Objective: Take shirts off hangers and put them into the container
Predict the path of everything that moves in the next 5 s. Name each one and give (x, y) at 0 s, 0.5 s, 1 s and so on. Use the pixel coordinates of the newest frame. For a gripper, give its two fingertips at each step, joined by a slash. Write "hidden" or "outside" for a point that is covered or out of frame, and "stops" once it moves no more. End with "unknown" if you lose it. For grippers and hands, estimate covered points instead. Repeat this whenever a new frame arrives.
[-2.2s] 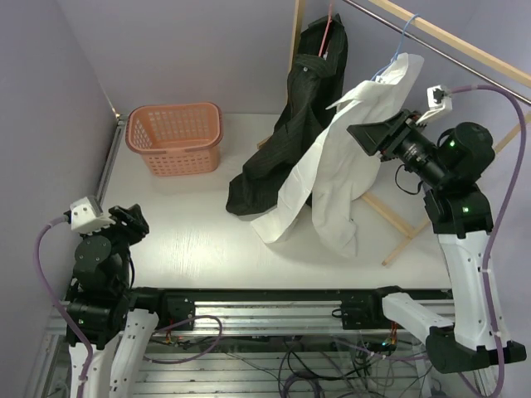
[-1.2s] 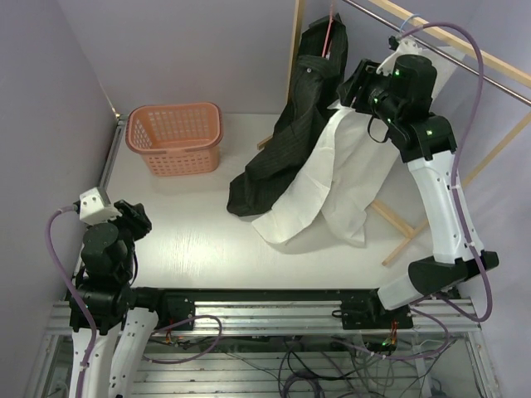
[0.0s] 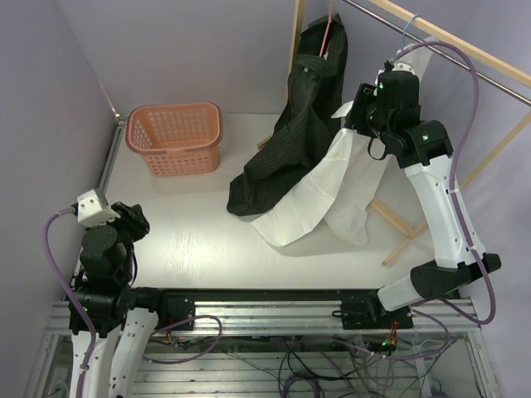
white shirt: (347, 164) (350, 158) (349, 162) (349, 163) (351, 159) (357, 152) (366, 146) (367, 155) (352, 171) (346, 168) (355, 161)
blue wire hanger: (393, 85) (392, 85) (387, 86) (385, 86) (387, 87) (395, 86) (404, 80) (396, 89) (356, 127) (366, 115) (384, 97)
robot's left gripper: (125, 210)/(137, 205) (125, 210)/(137, 205) (124, 211)/(136, 205) (124, 211)/(135, 205) (123, 211)/(135, 205) (130, 205)/(130, 205) (133, 164)/(137, 163) (150, 168)/(156, 168) (181, 166)/(188, 167) (184, 150)/(191, 152) (184, 163)/(191, 165)
robot's right gripper: (348, 117)/(365, 121) (382, 122)/(396, 125) (368, 121)/(385, 123) (366, 124)/(382, 127) (362, 129)/(370, 130) (392, 131)/(393, 131) (414, 105)/(416, 105) (407, 110)/(409, 110) (377, 160)/(378, 160) (387, 154)/(388, 154) (402, 137)/(404, 138)

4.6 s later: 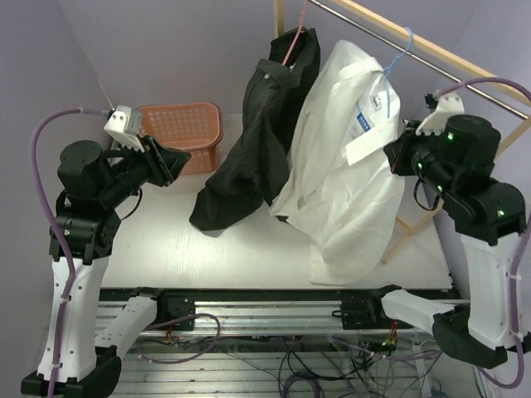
white shirt: (345, 166) (358, 159) (369, 154) (368, 159) (367, 163) (370, 166) (376, 167) (375, 169) (369, 176) (342, 187) (302, 193)
blue wire hanger: (375, 106) (388, 93) (398, 84) (399, 87) (399, 91) (404, 89) (411, 81) (403, 79) (373, 98) (328, 132) (284, 133)
robot's left gripper: (182, 152)/(190, 154) (184, 167)/(192, 169) (183, 170)/(191, 172) (186, 178)/(193, 179) (186, 186)/(194, 188) (188, 191)/(195, 192) (188, 191)/(195, 192) (187, 190)/(194, 192) (182, 176)/(191, 179) (179, 143)/(188, 148) (156, 132)/(172, 145)
robot's right gripper: (386, 148)/(387, 148) (411, 133)/(412, 133) (432, 84)/(433, 84) (420, 104)/(441, 109) (387, 112)/(409, 116) (399, 116)/(400, 117) (427, 89)/(429, 89) (417, 86)/(418, 86) (399, 100)/(400, 100) (371, 150)/(372, 150) (326, 135)/(326, 135)

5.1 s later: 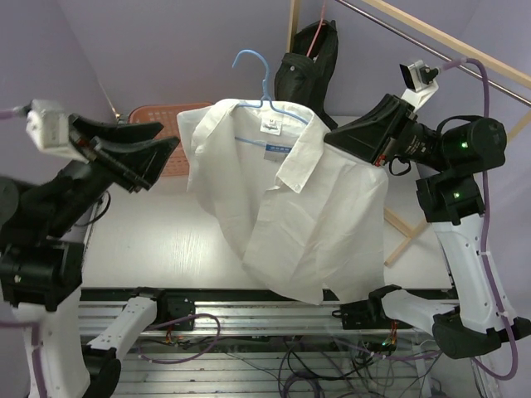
white shirt: (291, 196) (290, 199) (286, 202) (285, 198) (277, 188) (269, 177) (262, 167) (254, 155) (251, 153) (251, 158) (255, 174)
blue wire hanger: (271, 130) (267, 133) (261, 134) (256, 128) (245, 117) (234, 105) (230, 99) (227, 94) (224, 93) (223, 102) (224, 129)
robot's left gripper: (162, 122)/(178, 134) (173, 113)/(191, 121) (182, 115)/(200, 125) (215, 120)/(231, 130) (216, 139)/(216, 139) (190, 136)/(190, 136) (185, 123)/(185, 123) (189, 126)/(189, 126) (186, 127)/(186, 127) (184, 129)/(184, 129) (176, 153)/(176, 153)
robot's right gripper: (325, 135)/(325, 134) (322, 137)/(322, 137) (311, 136)/(311, 135) (308, 136)/(308, 136) (306, 134)/(306, 133) (332, 116)/(353, 111) (325, 145)/(339, 135) (268, 127)/(284, 113) (258, 128)/(275, 116) (251, 123)/(255, 121) (301, 98)/(302, 98)

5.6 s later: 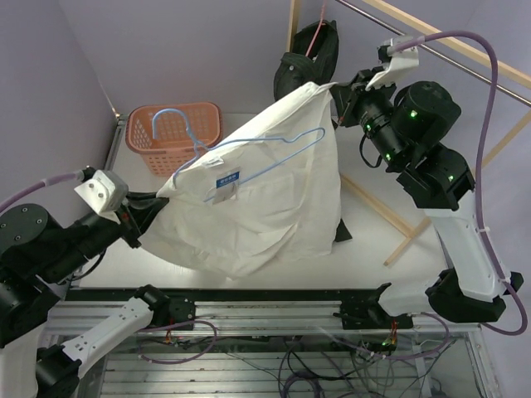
white shirt: (260, 195) (245, 221) (237, 237) (237, 238) (235, 235) (231, 232) (237, 243) stops
blue wire hanger: (226, 164) (248, 172) (264, 180) (269, 186) (280, 180) (317, 156) (367, 149) (396, 127) (418, 110) (429, 103) (430, 100)
robot's left gripper: (166, 195)/(166, 195) (189, 196)/(189, 196) (217, 195)/(217, 195) (216, 197)/(216, 197) (204, 173)/(209, 177) (182, 157)/(193, 159) (167, 180)/(195, 178) (159, 195)/(185, 195) (166, 195)/(191, 195) stops
robot's right gripper: (333, 84)/(335, 84) (348, 121)/(365, 104) (299, 175)/(309, 159) (309, 177)/(312, 171) (312, 173)/(313, 172) (341, 155)/(342, 155) (396, 155)/(397, 155) (421, 138)/(423, 138) (438, 124)/(439, 124) (448, 118)/(449, 118) (431, 111)/(433, 112)

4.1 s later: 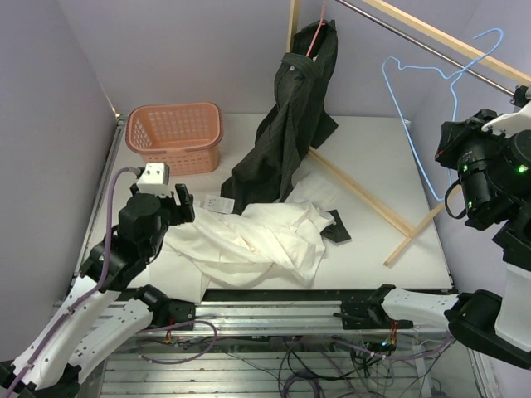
blue wire hanger: (428, 106) (430, 102) (428, 100) (420, 101) (415, 100) (413, 95) (414, 100) (416, 101) (417, 103) (417, 102) (411, 99)
robot's left gripper: (165, 195)/(191, 195) (167, 195)/(192, 195) (170, 195)/(194, 196) (172, 196)/(196, 197) (174, 195)/(191, 196) (165, 195)/(172, 195) (164, 195)/(180, 195) (218, 218)/(237, 223) (216, 235)/(240, 232) (214, 246)/(237, 233) (216, 258)/(235, 241)
robot's right gripper: (446, 122)/(448, 123) (450, 116)/(451, 116) (421, 114)/(423, 114) (395, 113)/(436, 118) (390, 126)/(400, 125) (246, 238)/(262, 221) (234, 259)/(251, 239) (271, 232)/(294, 216) (290, 243)/(313, 229) (296, 241)/(319, 229) (298, 237)/(322, 227)

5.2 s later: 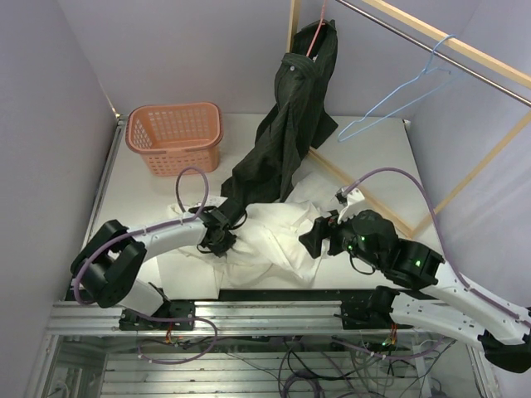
white shirt: (244, 244) (232, 167) (189, 131) (190, 125) (196, 147) (195, 152) (195, 150) (193, 150) (194, 149) (193, 148) (186, 146)
blue wire hanger: (405, 97) (414, 100) (407, 98) (411, 99) (413, 100) (407, 98) (415, 101) stops
robot's left gripper: (225, 251)/(229, 247) (228, 101)/(228, 101) (169, 40)/(169, 40) (185, 64)/(185, 64) (188, 125)/(188, 125) (174, 145)/(198, 143) (191, 78)/(218, 75) (220, 124)/(243, 127) (221, 128)/(244, 133) (230, 134)/(230, 134) (208, 101)/(208, 101)
robot's right gripper: (301, 237)/(324, 227) (299, 236)/(323, 226) (290, 237)/(313, 225) (288, 237)/(312, 224) (290, 235)/(314, 223) (289, 236)/(313, 224) (291, 235)/(315, 224) (298, 233)/(322, 225) (300, 237)/(325, 229) (301, 239)/(326, 232) (297, 239)/(321, 232)

